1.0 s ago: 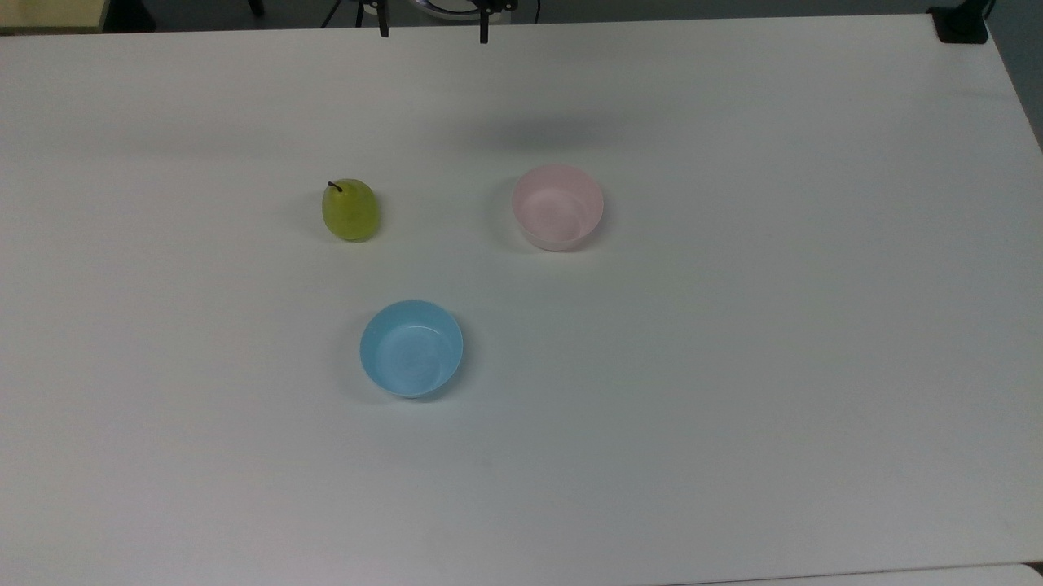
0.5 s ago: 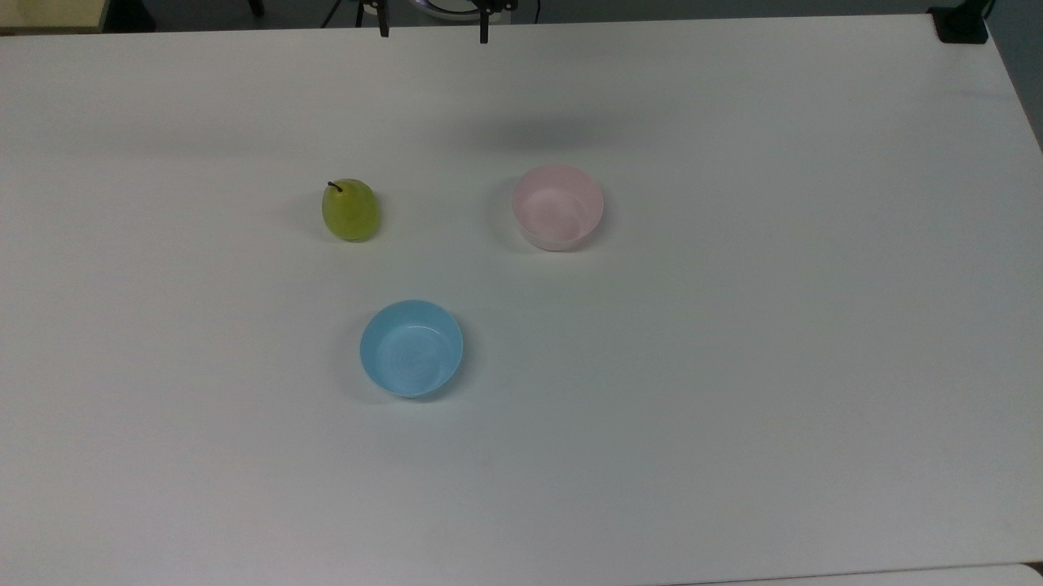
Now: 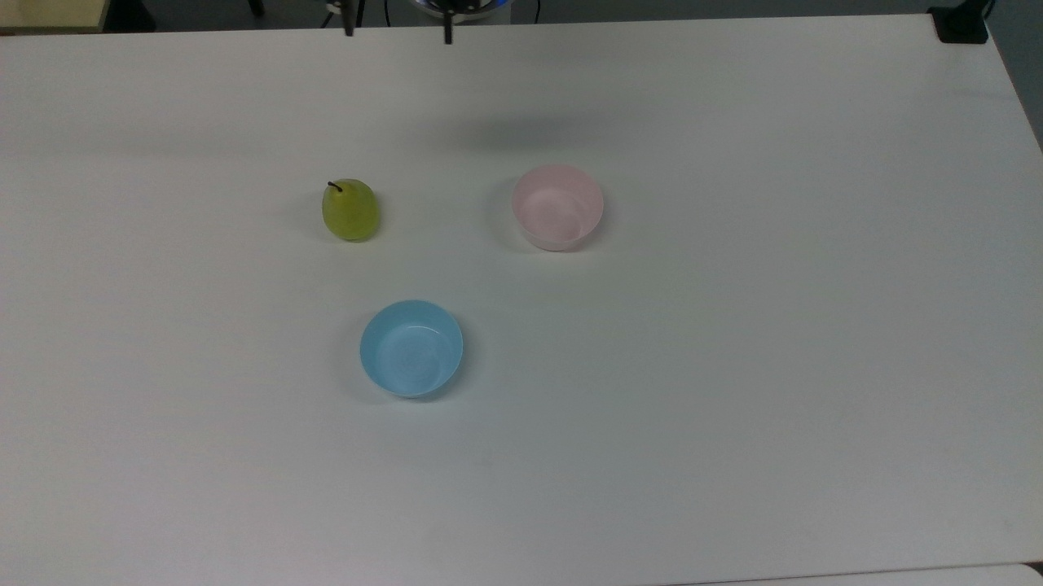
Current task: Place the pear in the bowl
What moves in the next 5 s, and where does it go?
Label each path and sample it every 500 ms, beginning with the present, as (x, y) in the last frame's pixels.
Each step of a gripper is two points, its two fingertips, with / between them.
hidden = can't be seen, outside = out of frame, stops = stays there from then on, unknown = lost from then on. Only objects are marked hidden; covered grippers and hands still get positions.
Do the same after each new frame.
green pear: (350, 210) (350, 210) (350, 210) (350, 210) (349, 210) (355, 198) (382, 159) (443, 151) (529, 164) (552, 190) (555, 204)
black two-finger gripper: (349, 36)/(448, 42) (278, 64)/(376, 66) (292, 146)/(378, 146) (305, 192)/(382, 192) (315, 207)/(378, 207) (326, 196)/(381, 197) (352, 158)/(410, 159) (414, 149)/(472, 151) (501, 162)/(557, 164) (526, 188)/(580, 189) (529, 203)/(582, 201)

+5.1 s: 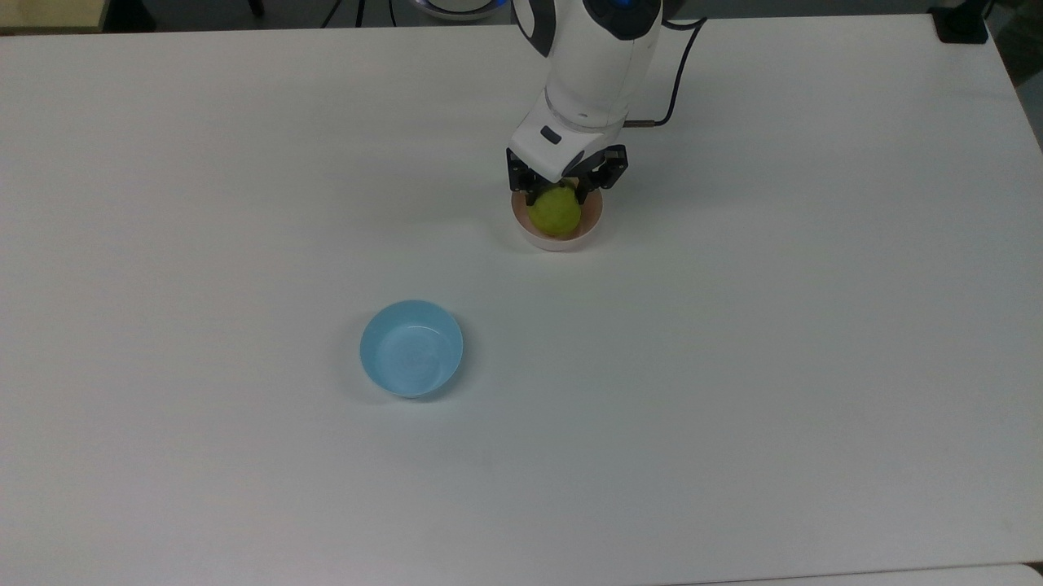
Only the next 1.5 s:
black two-finger gripper: (530, 205)/(582, 203) (513, 187)/(589, 186) (467, 130)/(552, 131) (380, 68)/(476, 72)

